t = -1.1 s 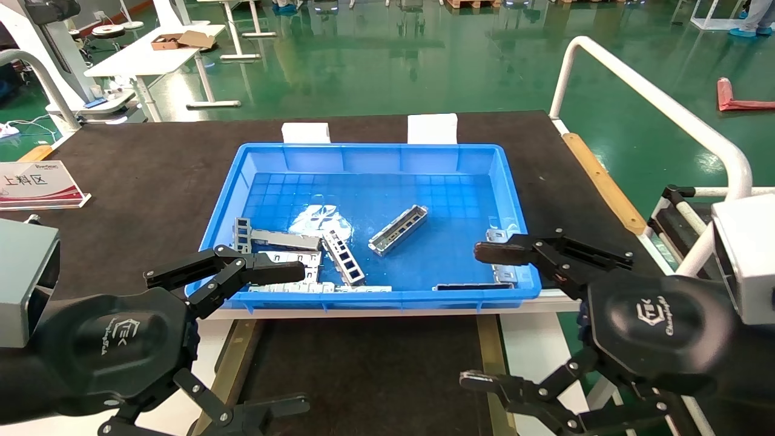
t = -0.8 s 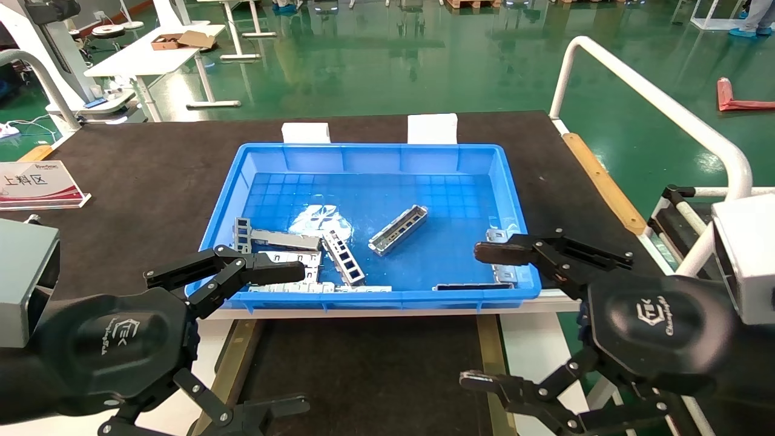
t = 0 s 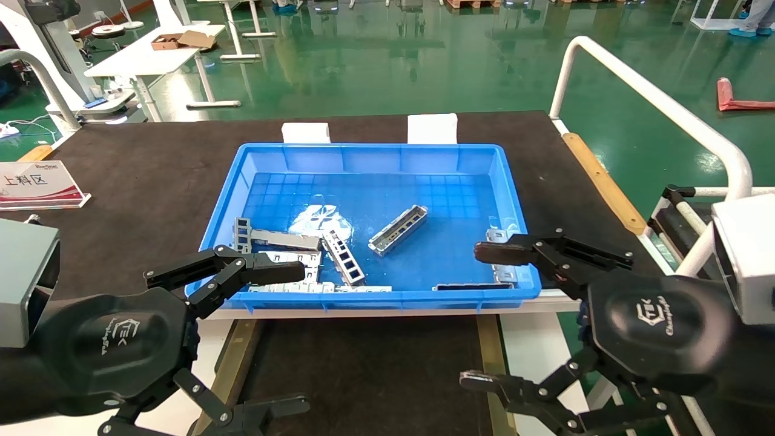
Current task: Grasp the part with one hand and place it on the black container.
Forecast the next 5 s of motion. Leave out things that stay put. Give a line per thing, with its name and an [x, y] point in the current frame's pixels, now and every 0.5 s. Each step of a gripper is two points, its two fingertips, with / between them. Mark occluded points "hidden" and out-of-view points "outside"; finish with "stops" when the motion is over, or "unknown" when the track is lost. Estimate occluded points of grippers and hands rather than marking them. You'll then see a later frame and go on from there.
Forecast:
gray slotted metal part: [398, 230] [398, 230] [398, 230] [398, 230] [398, 230] [398, 230] [399, 230] [400, 231] [410, 260] [421, 295] [432, 331]
robot's left gripper: [289, 393]/[288, 285] [314, 365]/[306, 273] [366, 299]/[347, 235] [400, 241]/[373, 199] [412, 236]/[384, 202] [406, 244]/[377, 214] [400, 249]/[374, 224] [397, 248]/[381, 233] [411, 231]/[402, 224] [435, 230]/[427, 220] [424, 331]/[419, 317]
robot's right gripper: [472, 373]/[474, 244] [472, 373]/[474, 244] [472, 373]/[474, 244] [472, 373]/[474, 244] [472, 373]/[474, 244] [471, 372]/[474, 244] [464, 361]/[467, 251] [452, 334]/[455, 268] [447, 308]/[448, 290] [447, 302]/[447, 295] [447, 302]/[447, 296]

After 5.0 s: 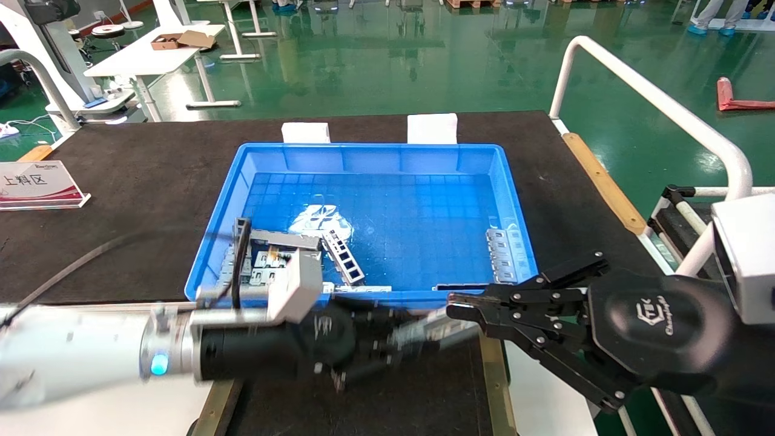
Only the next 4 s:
gray slotted metal part: [432, 331] [420, 386] [387, 381] [384, 361] [381, 353] [377, 355] stops
robot's left gripper: [424, 331]/[419, 317] [408, 406]/[400, 394] [385, 404]/[376, 397] [382, 381]/[373, 379] [382, 369]/[373, 369] [378, 370]/[369, 371] [377, 372]/[367, 373] [384, 376]/[365, 375] [392, 397]/[361, 383]
robot's right gripper: [447, 302]/[447, 296] [447, 302]/[447, 296] [447, 302]/[447, 296] [447, 302]/[447, 296] [447, 302]/[447, 296] [447, 302]/[447, 296] [447, 304]/[448, 293] [449, 322]/[451, 278] [460, 353]/[464, 255]

